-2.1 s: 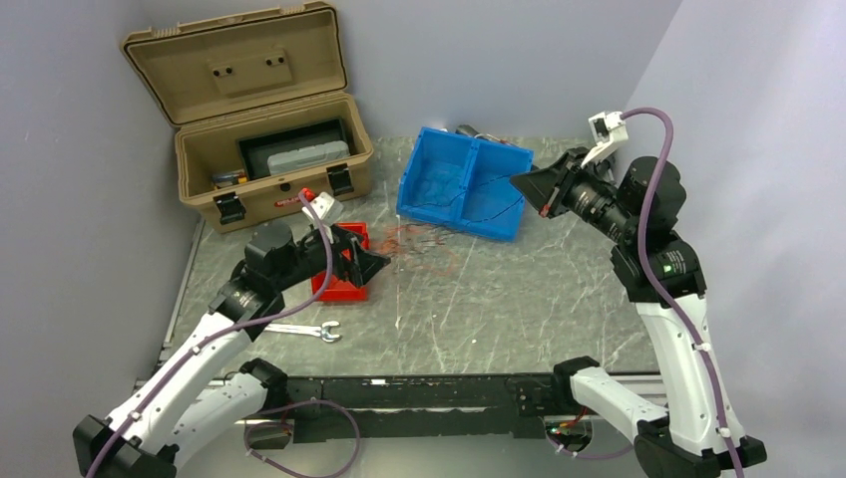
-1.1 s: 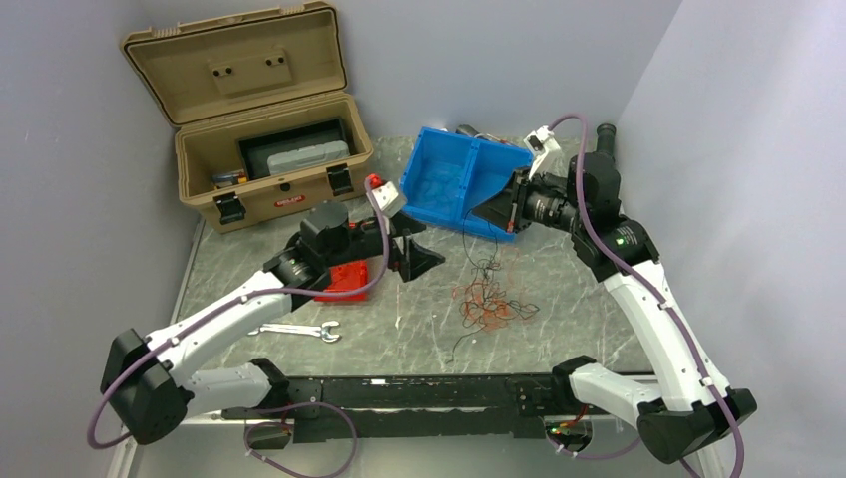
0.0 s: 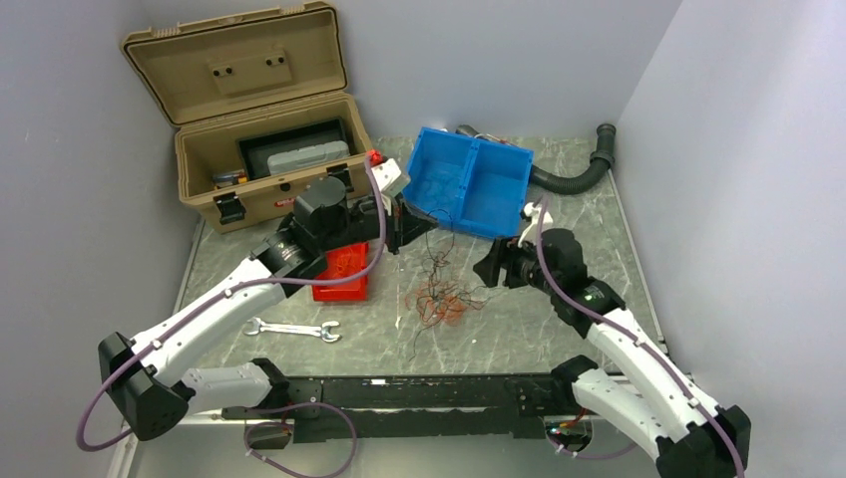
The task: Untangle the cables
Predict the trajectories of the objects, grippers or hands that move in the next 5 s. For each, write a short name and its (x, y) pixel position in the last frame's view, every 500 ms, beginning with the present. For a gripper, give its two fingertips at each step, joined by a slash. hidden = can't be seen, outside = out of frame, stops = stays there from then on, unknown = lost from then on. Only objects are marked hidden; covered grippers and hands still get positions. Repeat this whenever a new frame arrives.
orange cable: (439, 302) (430, 302) (440, 297) (496, 277) (494, 288) (440, 293) (444, 295) (469, 291) (521, 271) (522, 281) (482, 284)
thin black cable: (435, 268) (428, 265) (421, 261) (419, 244) (406, 258) (379, 265) (382, 263) (399, 249) (397, 236) (409, 247) (402, 266)
thin black cable: (440, 304) (434, 301) (436, 294) (473, 269) (461, 284) (418, 293) (424, 293) (463, 287) (513, 276) (513, 285) (469, 287)
robot's left gripper: (438, 222)/(438, 222) (429, 226)/(429, 226) (411, 225)/(411, 225) (303, 184)/(303, 184) (318, 186)/(318, 186) (334, 190)/(334, 190) (333, 189)/(333, 189) (311, 182)/(311, 182) (266, 194)/(266, 194) (250, 201)/(250, 201) (256, 184)/(256, 184)
robot's right gripper: (474, 267)/(499, 263) (438, 280)/(462, 273) (443, 278)/(445, 278) (520, 272)/(522, 273) (518, 251)/(548, 265) (437, 270)/(465, 260) (417, 275)/(449, 265) (486, 273)/(486, 273) (552, 262)/(553, 263) (560, 266)/(562, 269) (565, 265)/(586, 291)

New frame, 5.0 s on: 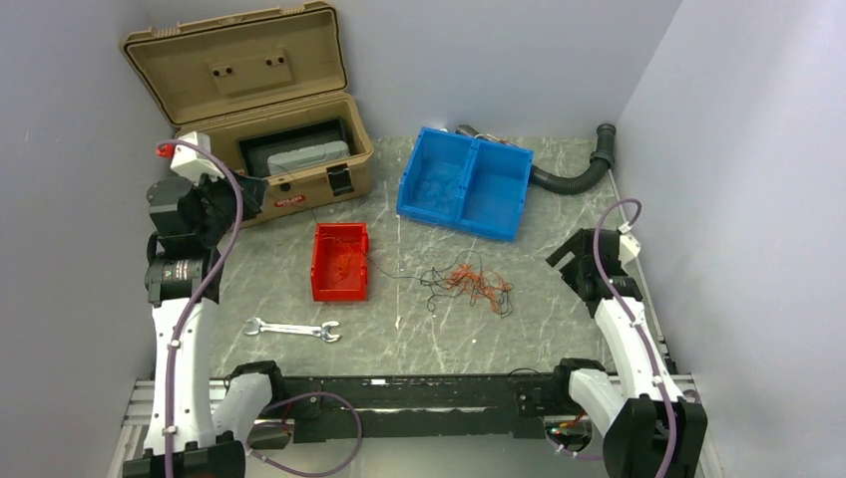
orange cable: (477, 284) (477, 284) (475, 283) (471, 275) (473, 271) (452, 255) (441, 251) (436, 252) (437, 253) stops
thin black cable: (400, 268) (400, 261) (415, 272) (428, 271) (443, 276) (431, 263) (420, 260) (413, 262) (413, 263) (414, 264) (423, 263)
thin black cable: (463, 287) (463, 287) (463, 287) (461, 281) (461, 279) (440, 263) (428, 259) (420, 260) stops
robot's left gripper: (267, 181)/(267, 181) (358, 195)/(358, 195) (389, 227)/(406, 236) (414, 252)/(438, 270) (446, 253)/(466, 273) (466, 257)/(466, 257) (426, 253)/(426, 253) (433, 252)/(433, 252) (433, 248)/(433, 248) (435, 254)/(435, 254) (437, 258)/(437, 258)
robot's right gripper: (555, 259)/(581, 286) (484, 263)/(516, 274) (474, 293)/(498, 297) (487, 277)/(487, 277) (484, 266)/(484, 266) (502, 255)/(507, 256) (527, 254)/(552, 265) (466, 274)/(488, 268) (469, 270)/(483, 264) (461, 268)/(473, 260) (459, 268)/(470, 259)

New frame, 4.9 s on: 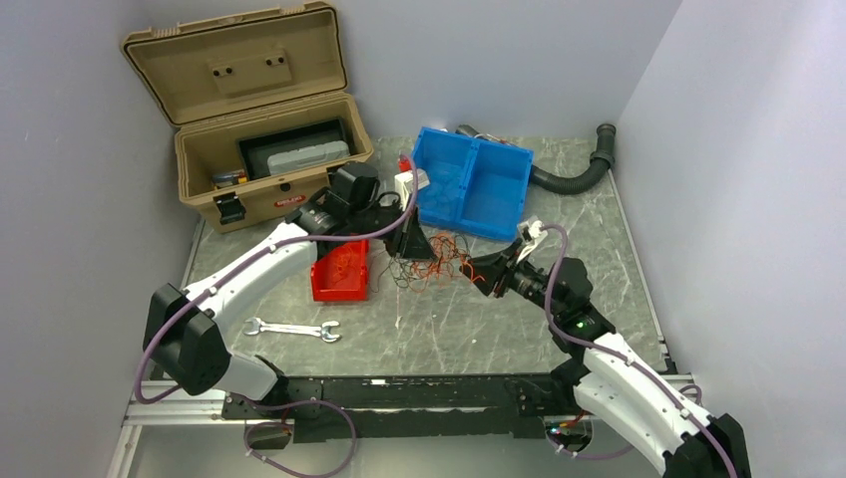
orange cable: (442, 257) (443, 257) (442, 257) (429, 247) (422, 255) (415, 263) (420, 283) (433, 298) stops
thin black cable: (423, 263) (423, 263) (427, 263) (462, 250) (473, 255) (484, 261) (481, 251) (465, 213) (455, 196) (436, 221) (430, 231)
thin black cable: (423, 264) (423, 264) (423, 264) (411, 256) (415, 257) (419, 258) (419, 268) (411, 285) stops
robot's left gripper: (437, 258)/(437, 258) (439, 256)/(439, 256) (439, 255)/(439, 255) (417, 244)/(417, 244) (387, 247)/(387, 247) (393, 250)/(393, 250) (391, 254)/(406, 256) (429, 217)/(446, 237) (461, 209)/(473, 224) (463, 221)/(463, 221) (452, 202)/(452, 202)
robot's right gripper: (460, 267)/(468, 260) (460, 266)/(467, 260) (464, 265)/(465, 265) (511, 253)/(512, 253) (589, 277)/(589, 278) (572, 260)/(572, 261) (563, 246)/(563, 246) (518, 148)/(518, 148) (527, 110)/(528, 110) (537, 152)/(553, 156) (476, 250)/(498, 242)

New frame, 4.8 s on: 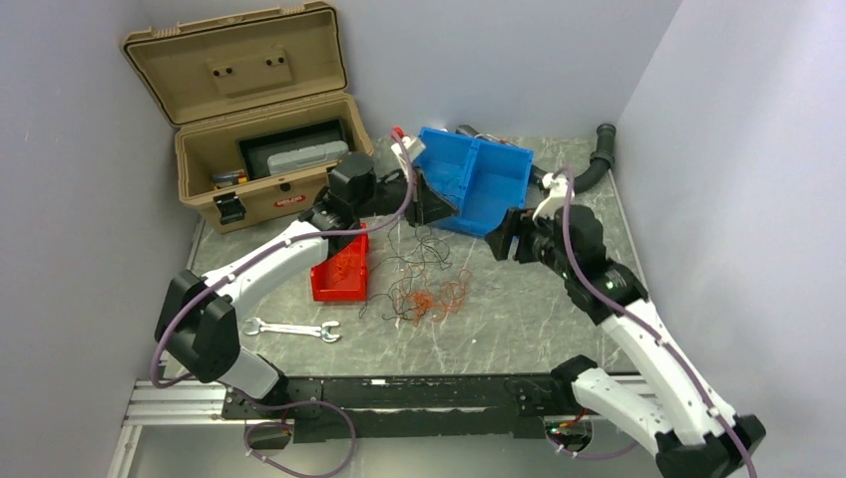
thin black cable: (431, 231) (427, 230) (423, 230) (422, 226) (422, 223) (420, 213) (417, 202) (391, 187) (287, 169) (306, 171) (378, 167)
thin black cable: (410, 281) (410, 281) (410, 281) (410, 283) (410, 285) (416, 286) (428, 288) (444, 291) (449, 292) stops
robot's left gripper: (458, 211)/(458, 211) (455, 199)/(455, 199) (453, 197)/(453, 197) (447, 191)/(447, 191) (427, 171)/(427, 171) (417, 160)/(418, 161) (400, 148)/(400, 148) (355, 135)/(355, 135) (270, 126)/(270, 126) (303, 125)/(303, 125) (389, 143)/(389, 143)
robot's right gripper: (487, 235)/(515, 232) (456, 278)/(473, 267) (416, 271)/(428, 259) (410, 252)/(410, 252) (432, 274)/(432, 274) (448, 294)/(449, 294) (474, 296)/(474, 296) (509, 306)/(509, 306) (529, 314)/(529, 314) (495, 284)/(518, 291) (506, 263)/(532, 271)

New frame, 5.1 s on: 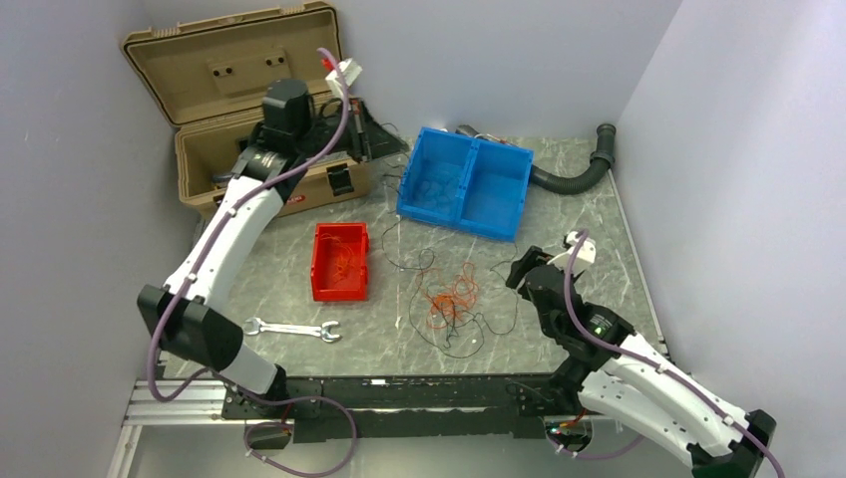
orange cable: (449, 298) (449, 298) (449, 298) (449, 298) (449, 298) (449, 298) (451, 282) (456, 233) (459, 213) (455, 218) (467, 214)
thin black cable: (399, 166) (441, 183) (483, 182) (491, 194) (496, 202) stops
thin black cable: (451, 297) (451, 297) (451, 297) (451, 297) (451, 297) (451, 297) (450, 290) (447, 269) (456, 265) (467, 269) (470, 271)
robot's left gripper: (409, 147)/(409, 147) (465, 154)/(465, 154) (501, 147)/(501, 147) (480, 171)/(496, 170) (420, 191)/(446, 202) (380, 257)/(408, 271) (356, 248)/(387, 262) (359, 237)/(391, 255) (391, 202)/(415, 234) (432, 214)/(446, 242) (463, 244)/(469, 257)
robot's right gripper: (516, 262)/(542, 272) (539, 259)/(562, 272) (547, 255)/(572, 269) (541, 254)/(568, 267) (476, 291)/(508, 295) (469, 291)/(490, 293) (472, 290)/(472, 290) (471, 203)/(471, 202) (477, 177)/(477, 177) (471, 184)/(471, 183) (483, 178)/(483, 178)

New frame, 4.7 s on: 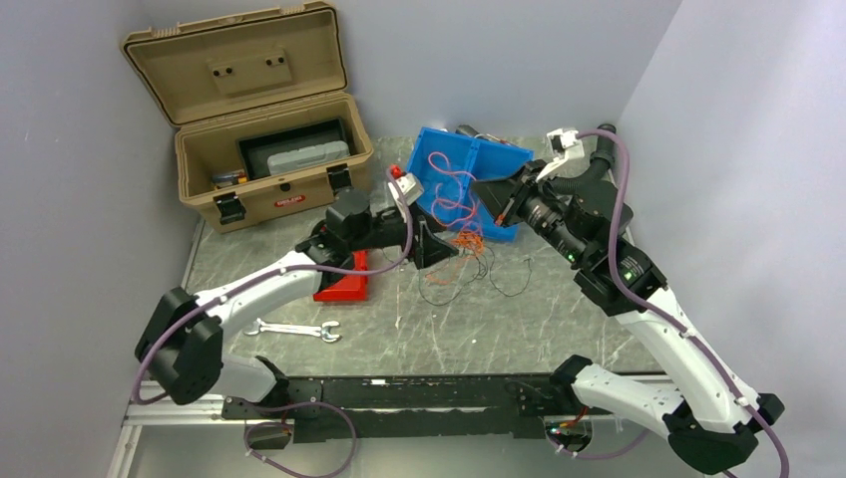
orange cable: (456, 218) (478, 210) (508, 211) (541, 216) (467, 246) (443, 258) (436, 266) (428, 287) (419, 290) (411, 283) (409, 286)
thin black cable: (467, 269) (473, 273) (471, 278) (465, 283) (479, 293) (477, 296) (476, 297) (471, 295) (459, 293) stops
robot's left gripper: (447, 229)/(458, 250) (469, 253)/(469, 253) (427, 290)/(427, 290) (402, 277)/(419, 287) (405, 210)/(430, 235) (421, 186)/(442, 215) (426, 180)/(444, 215) (436, 188)/(436, 188) (421, 180)/(421, 180) (395, 147)/(395, 147) (381, 141)/(381, 141)
robot's right gripper: (473, 182)/(473, 182) (493, 174)/(494, 174) (613, 145)/(613, 145) (648, 148)/(649, 148) (497, 166)/(497, 165) (462, 187)/(463, 187) (456, 194)/(457, 194) (446, 213)/(468, 197) (436, 265)/(456, 244) (410, 303)/(423, 281) (407, 298)/(408, 296)

